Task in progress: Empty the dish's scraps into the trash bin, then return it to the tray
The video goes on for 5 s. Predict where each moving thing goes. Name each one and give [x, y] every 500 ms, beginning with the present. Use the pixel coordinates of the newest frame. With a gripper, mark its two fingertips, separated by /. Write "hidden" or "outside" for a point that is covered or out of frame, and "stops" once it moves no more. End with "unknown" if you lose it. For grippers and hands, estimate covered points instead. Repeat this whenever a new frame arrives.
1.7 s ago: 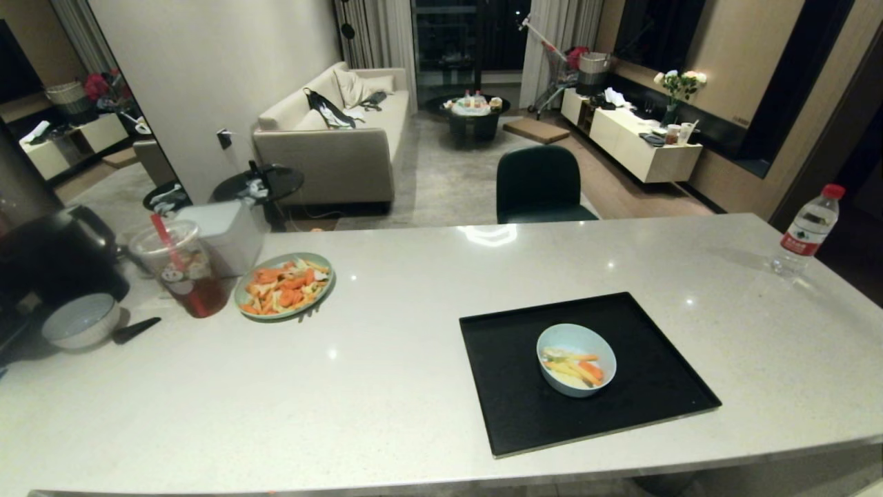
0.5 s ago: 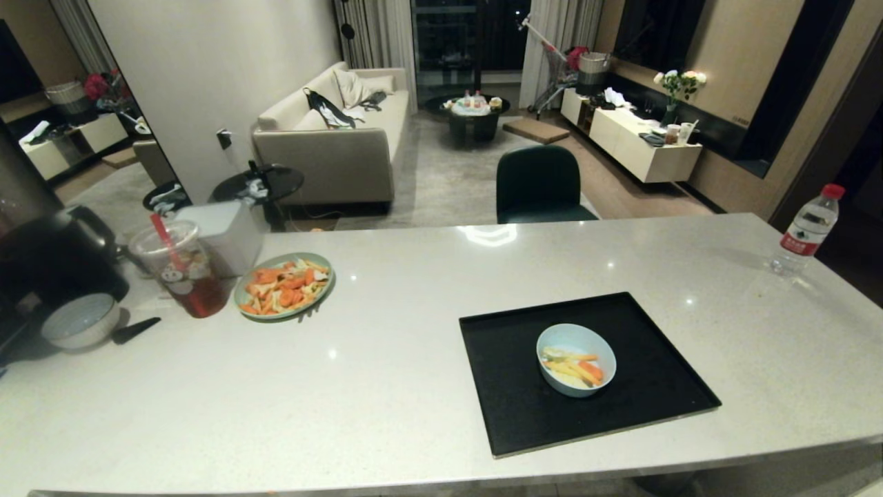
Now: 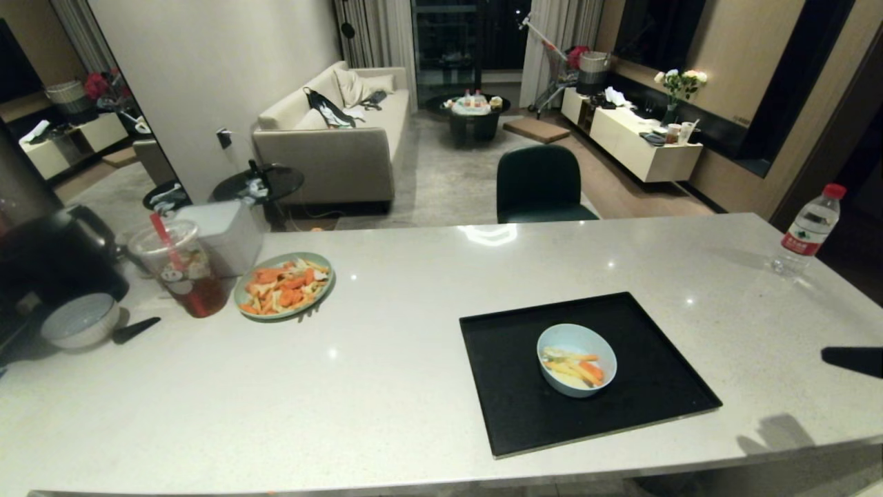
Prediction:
light blue bowl: [575, 360] [575, 360] [575, 360] [575, 360] [575, 360] [576, 360] [575, 358] [569, 349] [572, 356] [595, 395] hidden
orange and yellow vegetable scraps: [574, 369] [574, 369] [574, 369] [574, 369] [574, 369] [574, 369] [572, 365] [560, 351] [562, 358] [581, 399] hidden
robot's right gripper: [818, 353]/[820, 353] [707, 351]/[750, 360] [621, 331]/[677, 345] [584, 332]/[641, 344] [575, 348]/[634, 357] [573, 352]/[631, 362] [589, 354]/[610, 358] [598, 352]/[600, 353] [601, 354]/[603, 354] [619, 385]/[621, 386] [692, 487]/[695, 487]

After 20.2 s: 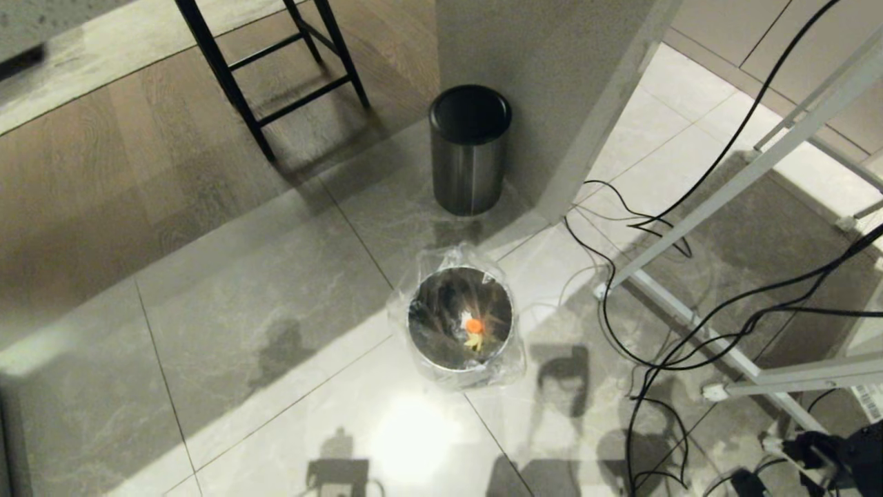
light blue bowl: hidden hidden hidden hidden hidden [662, 363] [628, 314] [566, 261] [505, 250] [476, 241] [464, 221]
orange and yellow vegetable scraps: hidden hidden hidden hidden hidden [640, 367] [607, 318] [549, 267] [493, 256] [466, 248] [455, 224]
robot's right gripper: outside outside outside outside [726, 488]/[729, 489] [699, 388]/[701, 388] [666, 314]/[669, 314] [597, 261]/[599, 261] [529, 249]/[531, 249] [507, 234]/[510, 234] [496, 204]/[498, 202]

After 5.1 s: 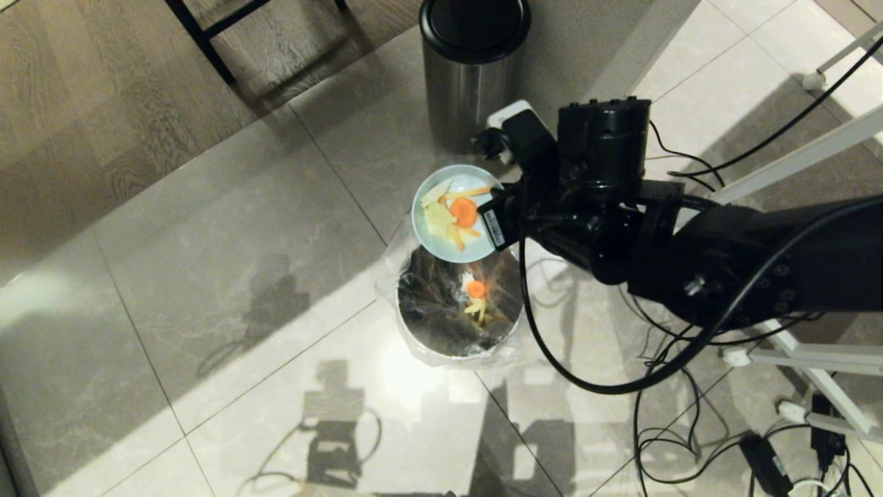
light blue bowl: [461, 214] [434, 202] [418, 235] [431, 260] [456, 260] [457, 232] [440, 230] [429, 232] [444, 245] [459, 258] [470, 268]
orange and yellow vegetable scraps: [453, 215] [427, 201] [412, 232] [424, 260] [452, 260] [454, 232] [438, 240] [428, 248] [444, 260] [460, 273] [472, 282]
robot's right gripper: [491, 192]/[493, 191] [466, 173]/[468, 172] [448, 203]/[450, 201] [458, 233]/[460, 231] [487, 234]/[489, 232] [485, 205]/[487, 203] [462, 193]/[464, 191] [446, 204]/[448, 202] [444, 230]/[446, 228] [468, 236]/[469, 233] [489, 233]/[490, 231]

